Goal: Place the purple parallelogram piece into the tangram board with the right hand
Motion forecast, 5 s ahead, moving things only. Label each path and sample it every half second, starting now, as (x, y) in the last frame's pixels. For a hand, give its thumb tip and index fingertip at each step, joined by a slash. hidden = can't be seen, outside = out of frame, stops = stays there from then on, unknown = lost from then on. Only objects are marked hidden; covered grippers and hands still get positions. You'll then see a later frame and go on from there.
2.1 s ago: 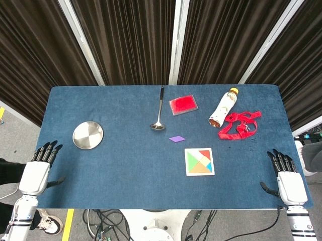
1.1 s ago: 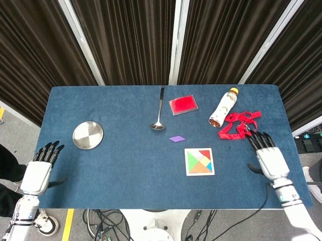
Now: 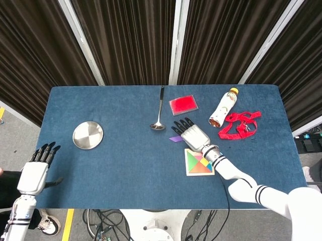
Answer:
purple parallelogram piece: (177, 139) (177, 139) (177, 139) (177, 139) (178, 140) (180, 139) (190, 138) (200, 143) (201, 150) (198, 152) (196, 152)
right robot hand: (183, 143)/(171, 127) (182, 142)/(173, 129) (181, 142)/(172, 131) (181, 143)/(173, 132) (181, 143)/(173, 133) (183, 142)/(176, 132) (194, 142)/(187, 133) (204, 148)/(199, 138) (204, 155)/(200, 145) (202, 157)/(198, 148) (199, 157)/(195, 148)

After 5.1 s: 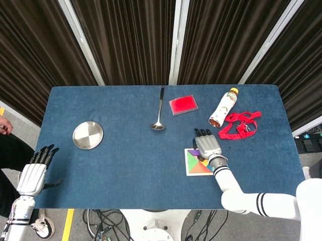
right robot hand: (199, 157)/(195, 148) (197, 156)/(194, 147) (198, 155)/(193, 145) (197, 154)/(192, 146) (196, 153)/(191, 148) (198, 153)/(193, 150) (195, 155)/(190, 152) (194, 157)/(189, 154) (196, 155)/(192, 152) (200, 152)/(195, 149) (211, 153)/(207, 151)

